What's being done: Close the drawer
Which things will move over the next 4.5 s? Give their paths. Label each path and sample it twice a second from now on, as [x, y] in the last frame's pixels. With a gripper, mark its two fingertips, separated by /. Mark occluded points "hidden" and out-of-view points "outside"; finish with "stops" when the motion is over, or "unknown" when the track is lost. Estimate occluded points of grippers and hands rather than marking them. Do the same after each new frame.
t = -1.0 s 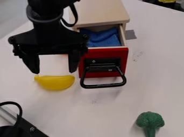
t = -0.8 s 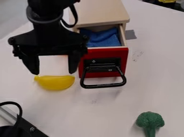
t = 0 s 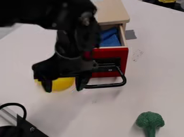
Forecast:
red-fronted wooden drawer: [102, 54] [102, 54] [102, 54] [101, 43] [100, 38] stops
black robot gripper: [49, 92]/[79, 91] [58, 100]/[85, 99] [76, 99]/[101, 97] [85, 80]/[107, 77] [82, 73]/[103, 69] [76, 80]/[98, 75] [70, 86]/[94, 80] [84, 68]/[111, 62] [87, 62]/[114, 56] [88, 61]/[114, 55]

